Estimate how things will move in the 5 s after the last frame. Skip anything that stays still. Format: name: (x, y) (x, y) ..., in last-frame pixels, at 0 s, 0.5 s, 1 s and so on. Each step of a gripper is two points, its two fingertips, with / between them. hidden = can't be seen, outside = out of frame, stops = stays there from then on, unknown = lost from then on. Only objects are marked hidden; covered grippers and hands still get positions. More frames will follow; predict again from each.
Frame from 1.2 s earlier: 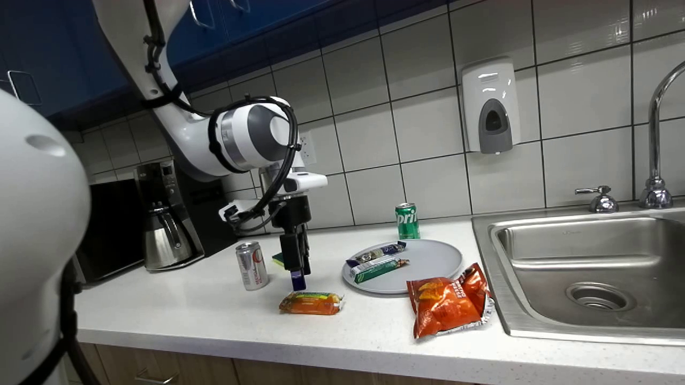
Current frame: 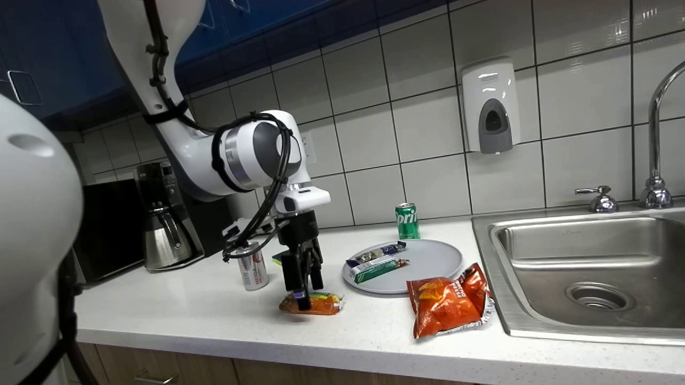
orange snack bar: (311, 304) (311, 299) (311, 294) (315, 288) (337, 279) (359, 271) (375, 269) (392, 269) (402, 275) stops
gripper: (307, 308)/(317, 289) (313, 309)/(317, 297) (314, 305)/(318, 297) (315, 291)/(318, 283) (335, 282)/(336, 275) (367, 274)/(363, 268) (391, 275)/(384, 270) (402, 270)/(394, 267) (413, 276)/(403, 273) (411, 268)/(398, 264) (414, 259)/(392, 254)

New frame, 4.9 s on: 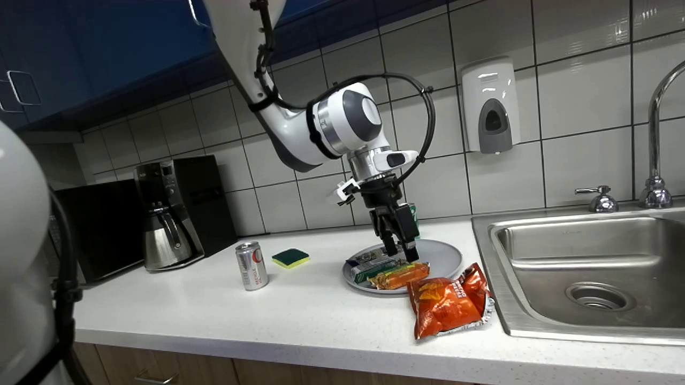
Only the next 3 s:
gripper: (414, 261)/(393, 256) (404, 246)/(383, 243) (374, 237)/(353, 233) (341, 243)/(318, 237) (321, 246)/(295, 240) (306, 248)/(276, 241) (304, 249)/(274, 243)

